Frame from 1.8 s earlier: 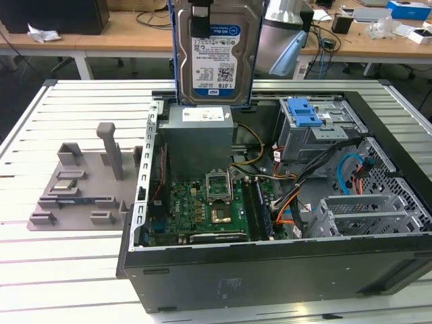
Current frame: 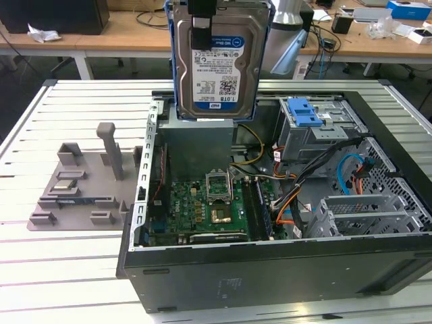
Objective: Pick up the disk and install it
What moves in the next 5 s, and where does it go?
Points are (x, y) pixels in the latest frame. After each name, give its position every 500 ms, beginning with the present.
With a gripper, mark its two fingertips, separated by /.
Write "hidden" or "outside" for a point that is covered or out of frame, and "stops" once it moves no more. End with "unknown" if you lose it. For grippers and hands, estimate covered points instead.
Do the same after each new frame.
hard disk in blue caddy: (219, 60) (220, 67) (221, 72) (221, 75) (222, 77) (222, 81) (223, 85) (224, 88) (226, 90) (229, 90) (232, 91)
black robot gripper: (201, 48)/(201, 39) (202, 56)/(202, 47) (203, 61)/(203, 52) (203, 65)/(203, 55) (203, 68)/(203, 58) (203, 72)/(203, 61) (203, 76)/(203, 65) (204, 80)/(204, 69) (206, 82)/(206, 70) (209, 82)/(209, 71) (212, 83)/(211, 71)

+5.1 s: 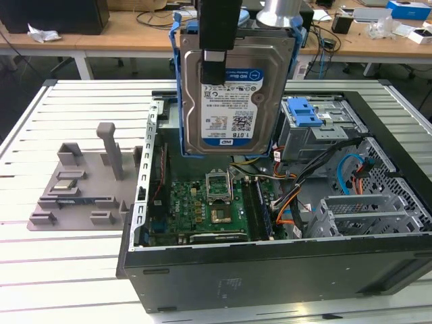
hard disk in blue caddy: (233, 91) (244, 91) (252, 90) (260, 90) (267, 90) (275, 90) (284, 90) (293, 90) (303, 90) (311, 90) (320, 91)
black robot gripper: (213, 83)/(212, 72) (225, 83)/(223, 72) (234, 83)/(232, 72) (242, 83)/(240, 72) (250, 83)/(248, 72) (258, 83)/(256, 72) (268, 83)/(264, 72) (278, 83)/(274, 72) (288, 83)/(284, 72) (296, 84)/(292, 72) (306, 84)/(301, 72)

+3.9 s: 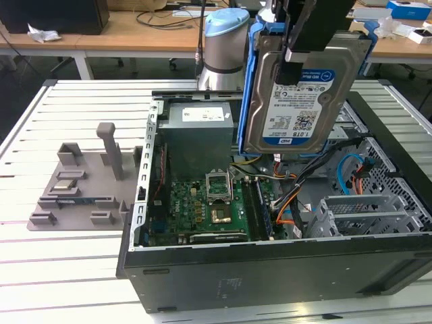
hard disk in blue caddy: (301, 90) (309, 90) (318, 91) (327, 91) (337, 91) (345, 93) (351, 98) (358, 106) (363, 109) (367, 112) (371, 116)
black robot gripper: (286, 83)/(282, 72) (295, 83)/(290, 72) (304, 84)/(299, 72) (315, 84)/(310, 73) (326, 84)/(320, 73) (335, 87)/(328, 75) (342, 92)/(335, 80) (349, 101)/(342, 88) (356, 104)/(349, 91) (361, 107)/(354, 95) (366, 112)/(358, 99)

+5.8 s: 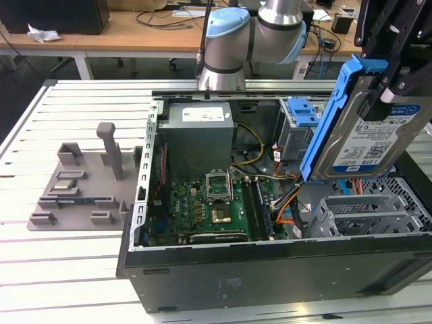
hard disk in blue caddy: (377, 122) (382, 126) (386, 126) (391, 126) (396, 126) (400, 127) (402, 129) (403, 133) (404, 136) (405, 144) (406, 149)
black robot gripper: (373, 119)/(365, 106) (378, 122)/(370, 109) (383, 123)/(374, 110) (388, 123)/(380, 110) (394, 123)/(385, 110) (397, 124)/(388, 111) (400, 127)/(390, 114) (401, 130)/(392, 118) (402, 134)/(393, 122) (404, 142)/(395, 129) (406, 148)/(396, 135)

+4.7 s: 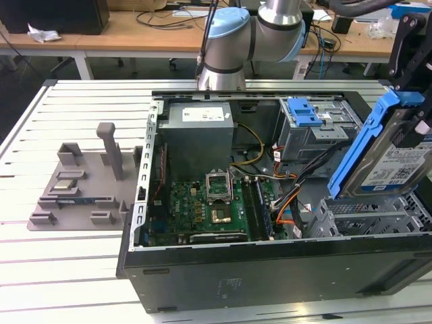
hard disk in blue caddy: (405, 147) (406, 151) (406, 151) (406, 152) (404, 155) (401, 160) (397, 165) (394, 170) (390, 176) (386, 182) (383, 187)
black robot gripper: (405, 146)/(396, 133) (406, 149)/(397, 136) (406, 150)/(397, 137) (406, 151)/(396, 138) (404, 154)/(395, 141) (400, 159)/(391, 146) (396, 165)/(387, 152) (392, 170)/(384, 158) (387, 176)/(379, 164) (382, 183)/(374, 171) (378, 189)/(370, 177)

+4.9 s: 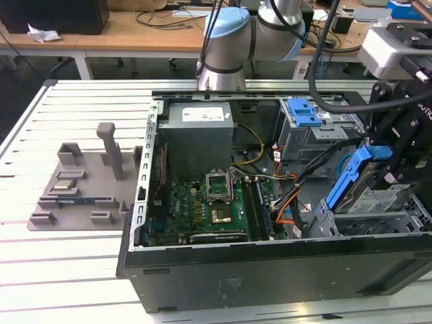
hard disk in blue caddy: (383, 186) (374, 198) (354, 223) stops
black robot gripper: (378, 188)/(371, 176) (377, 190)/(367, 177) (378, 192)/(360, 176) (374, 186)/(364, 176) (372, 182)/(366, 176) (372, 180)/(367, 175) (373, 178)/(367, 173) (374, 177)/(369, 171) (377, 173)/(372, 167) (380, 169)/(375, 164) (382, 167)/(377, 161)

